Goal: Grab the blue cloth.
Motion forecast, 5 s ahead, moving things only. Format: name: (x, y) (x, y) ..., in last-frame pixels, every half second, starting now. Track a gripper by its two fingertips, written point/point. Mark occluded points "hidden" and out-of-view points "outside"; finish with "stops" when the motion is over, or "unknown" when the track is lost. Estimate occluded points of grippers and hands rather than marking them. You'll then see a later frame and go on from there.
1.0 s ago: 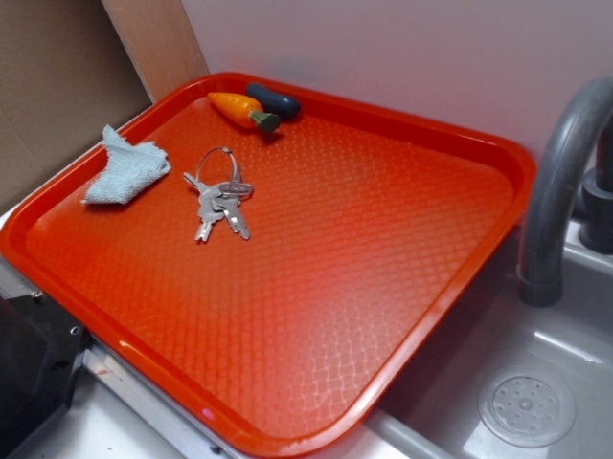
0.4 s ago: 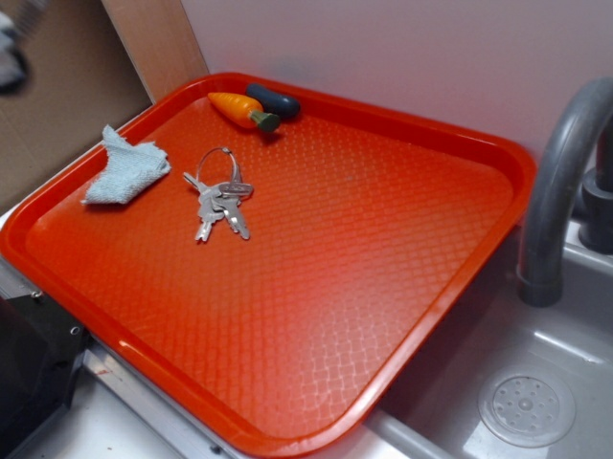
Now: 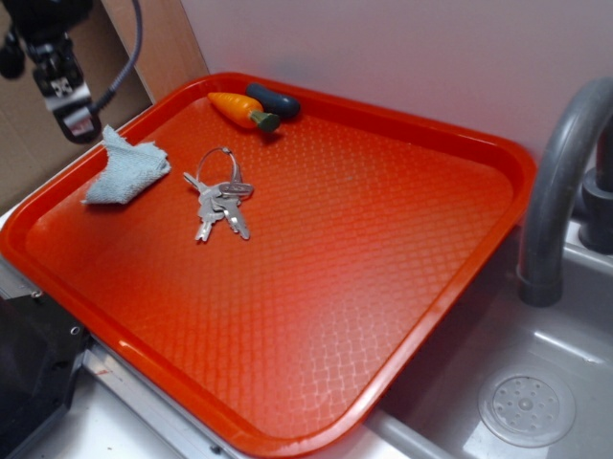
light blue cloth: (126, 170) (126, 170) (126, 171) (126, 173) (120, 179) (112, 186) (103, 193) (98, 205) (92, 216) stops
robot's right gripper: (69, 76)/(88, 113) (73, 86)/(94, 122) (87, 92)/(103, 132) (139, 129)/(133, 175) (145, 129)/(132, 175) (149, 150)/(129, 193) (120, 188)/(87, 227) (101, 188)/(77, 217) (102, 185)/(90, 199) (100, 178)/(91, 189) (110, 151)/(103, 163)

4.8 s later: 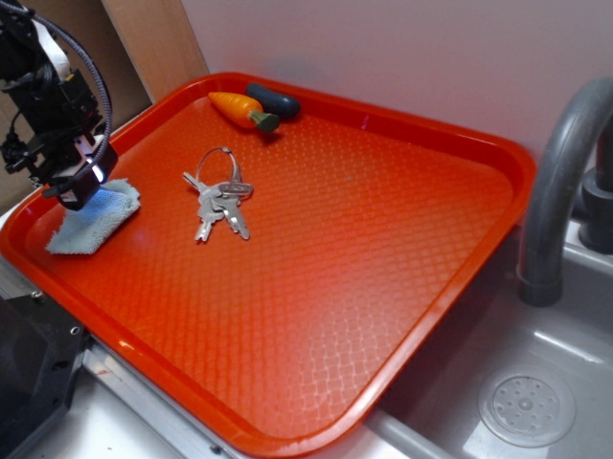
light blue cloth: (92, 216) (92, 216) (92, 216) (92, 216) (94, 215) (109, 198) (115, 191) (116, 189) (116, 189) (106, 152) (74, 65)
robot's right gripper: (104, 177)/(95, 189) (119, 66)/(113, 78) (82, 48)/(72, 70) (89, 149)/(74, 194) (103, 192)/(90, 241) (123, 174)/(112, 218) (123, 171)/(115, 210) (124, 178)/(119, 201) (122, 186)/(119, 200) (121, 178)/(118, 190) (99, 55)/(105, 66)

